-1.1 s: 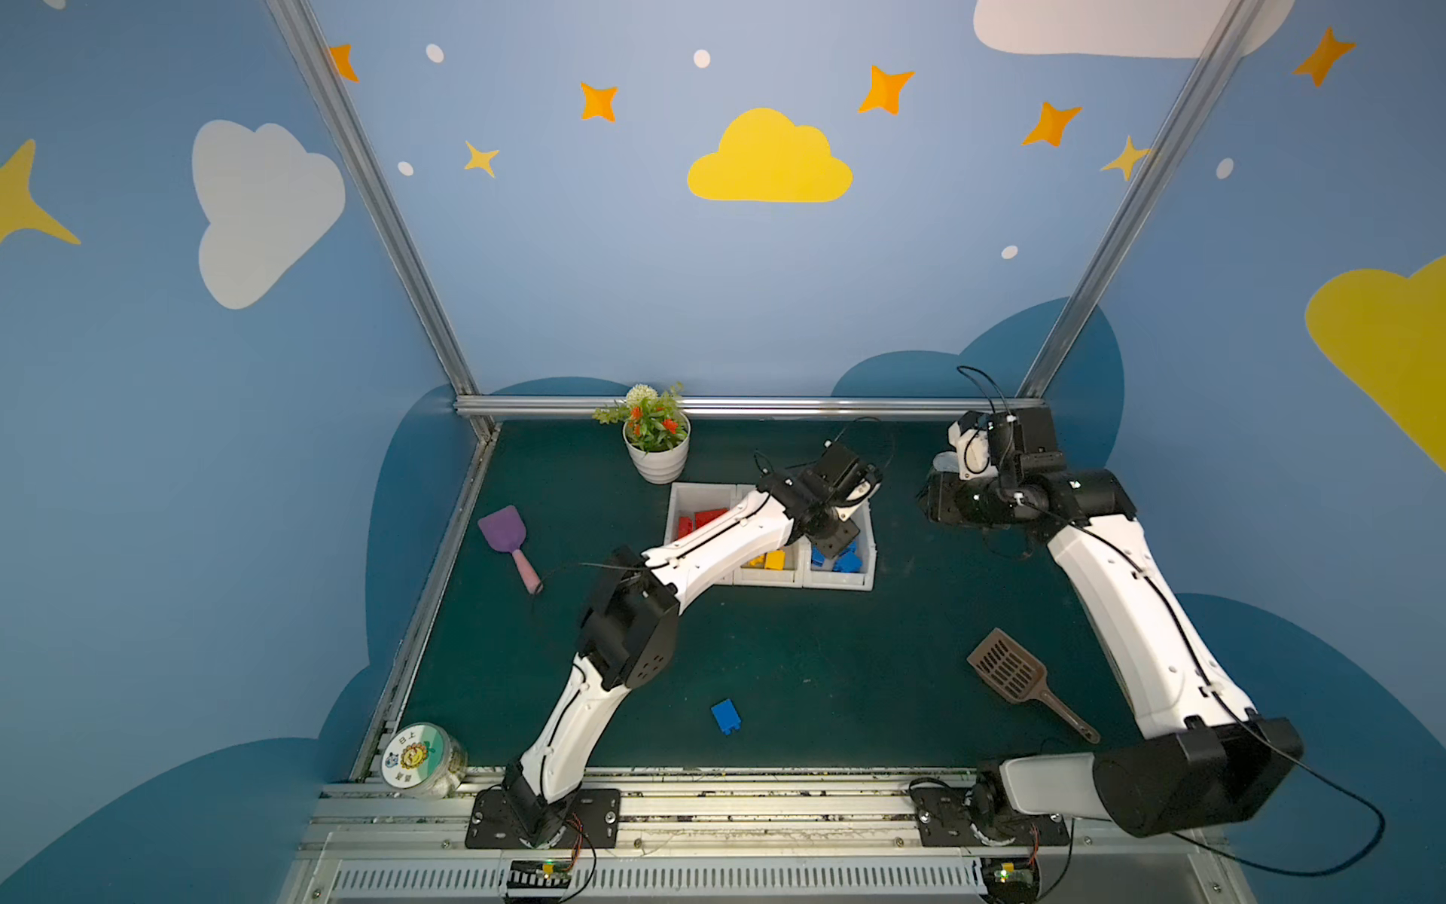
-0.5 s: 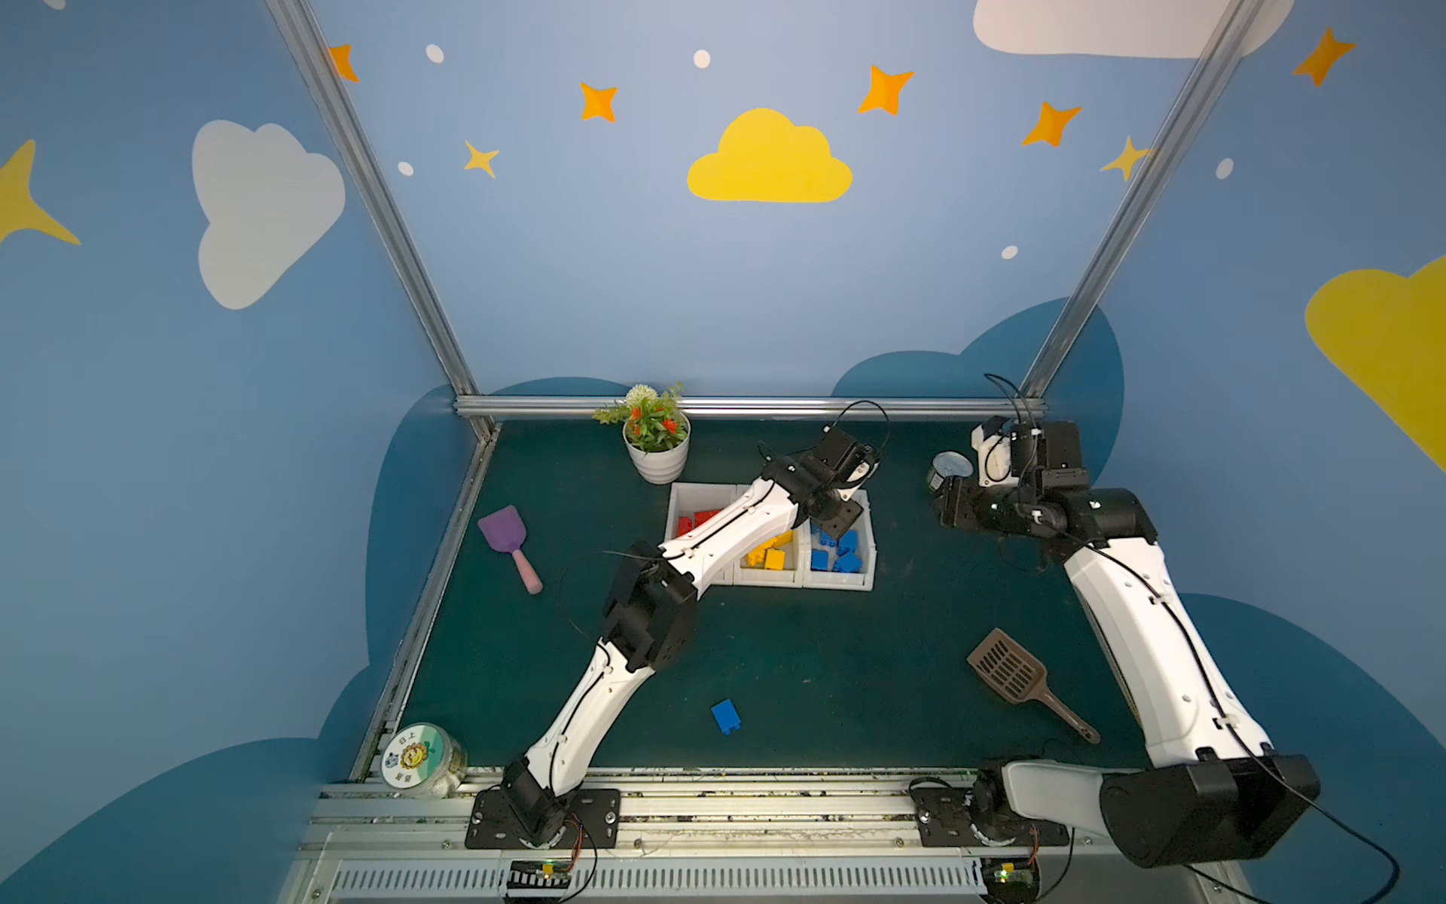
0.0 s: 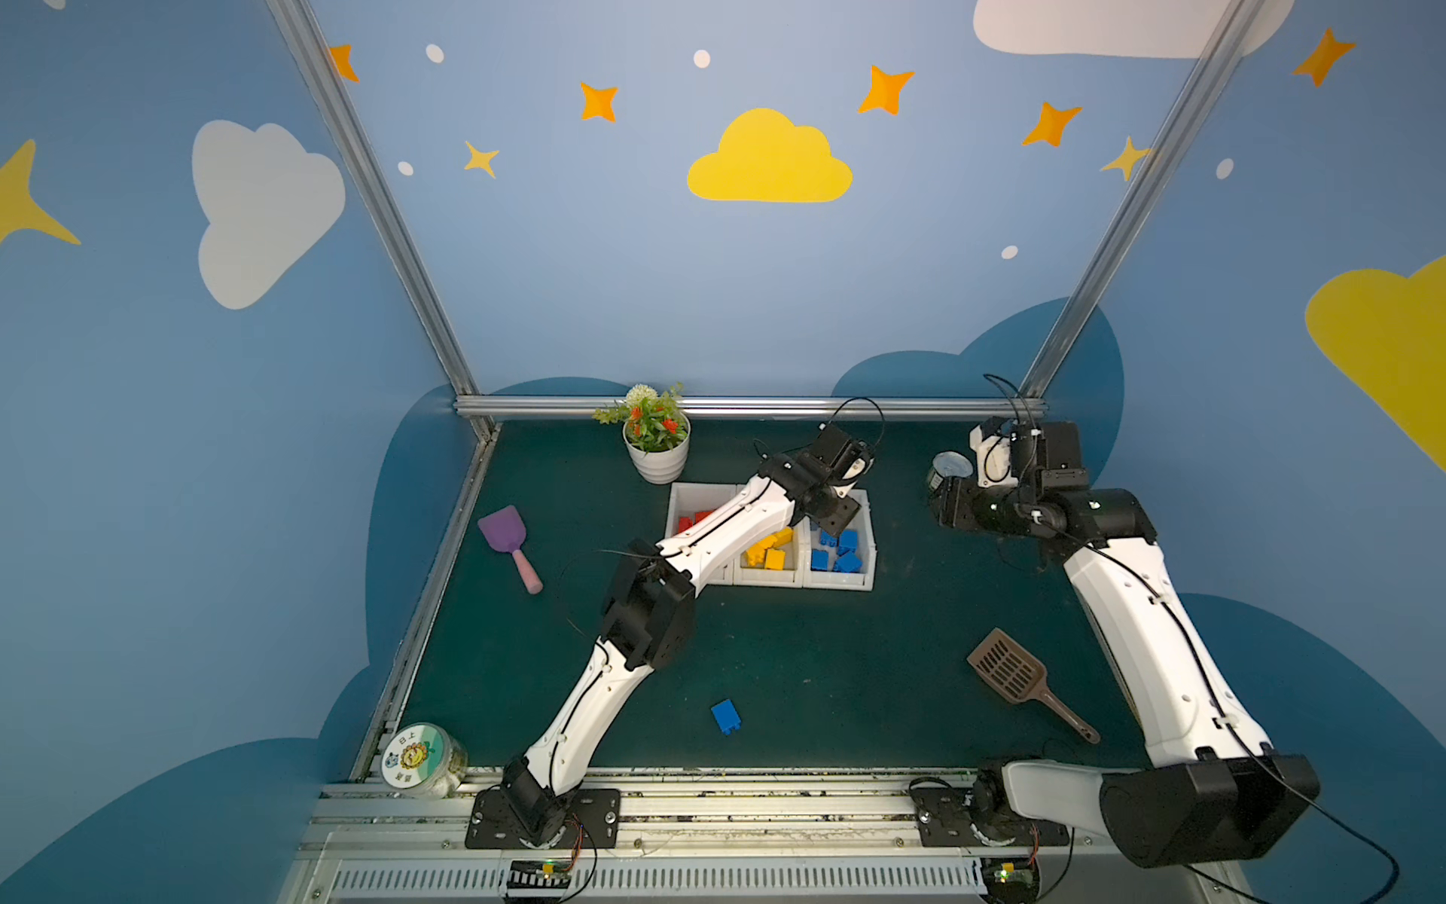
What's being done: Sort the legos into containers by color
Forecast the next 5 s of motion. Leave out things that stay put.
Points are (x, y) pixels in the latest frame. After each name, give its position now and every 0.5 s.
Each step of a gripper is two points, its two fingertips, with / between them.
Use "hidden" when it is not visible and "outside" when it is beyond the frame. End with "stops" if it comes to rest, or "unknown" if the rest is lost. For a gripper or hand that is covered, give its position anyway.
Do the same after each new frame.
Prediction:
blue lego brick: (725, 716) (725, 716) (725, 716) (725, 716) (726, 716) (728, 716) (733, 711) (755, 655) (814, 567) (827, 538) (829, 534)
left gripper: (825, 536)/(845, 529) (759, 493)/(773, 479) (669, 506)/(676, 487) (631, 532)/(635, 509) (626, 546)/(628, 523) (626, 549)/(628, 527) (626, 549)/(628, 527) (626, 553)/(628, 530) stops
right gripper: (940, 524)/(935, 499) (865, 549)/(856, 529) (783, 634)/(766, 620) (736, 695)/(716, 692) (735, 709)/(714, 719) (737, 707)/(717, 718) (742, 702)/(721, 714) (765, 648)/(745, 656) (827, 562)/(803, 567) (841, 527)/(817, 529) (842, 517)/(818, 517)

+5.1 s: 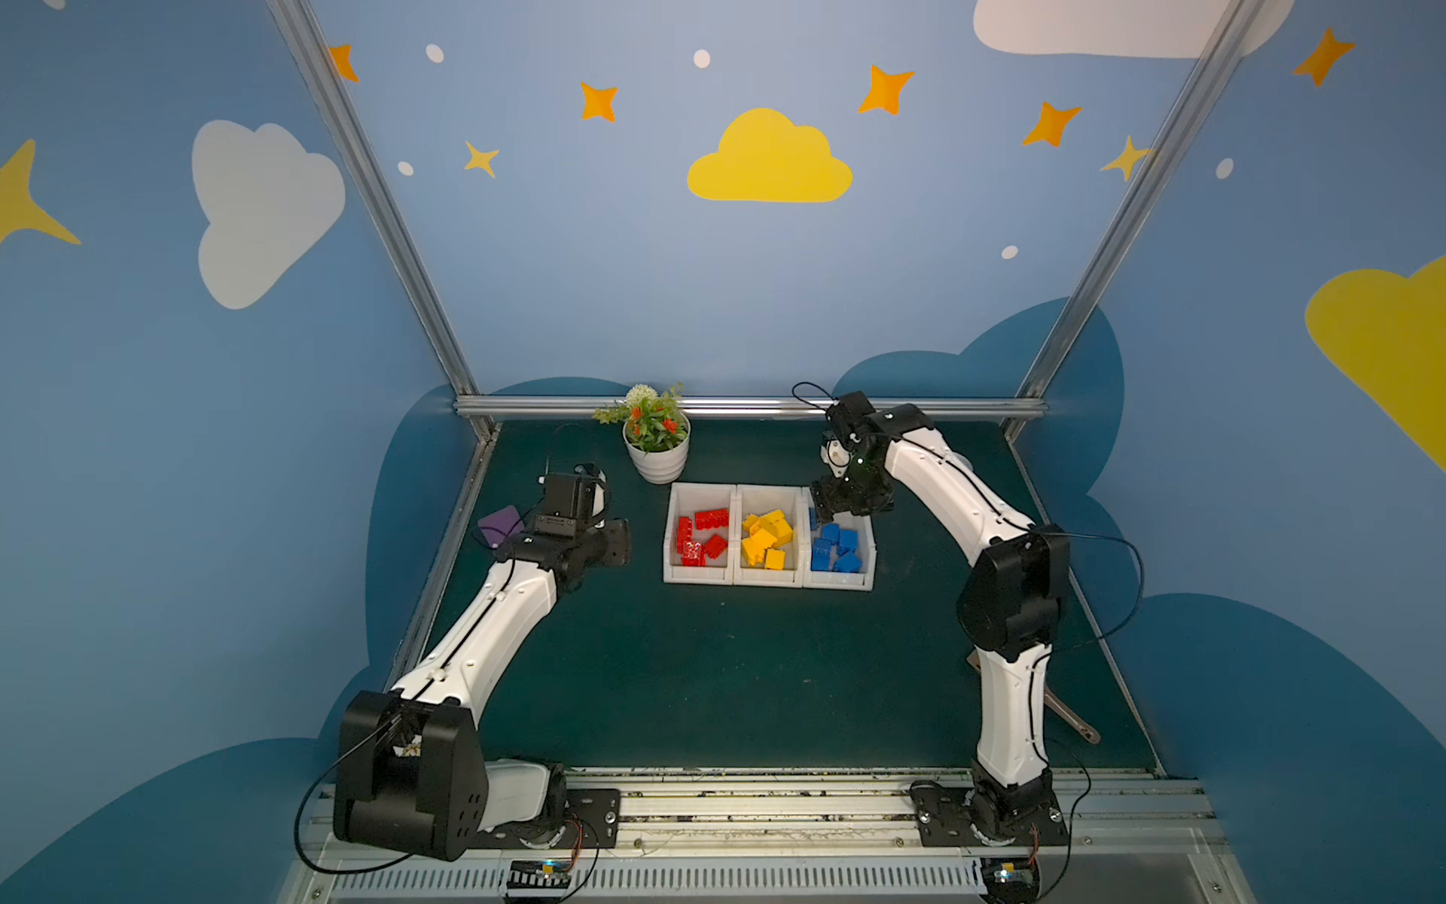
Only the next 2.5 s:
left gripper: (624, 560)/(626, 538) (626, 565)/(628, 538) (603, 601)/(606, 574) (612, 590)/(612, 567) stops
right gripper: (843, 515)/(818, 515) (861, 529)/(854, 502) (922, 590)/(924, 563) stops

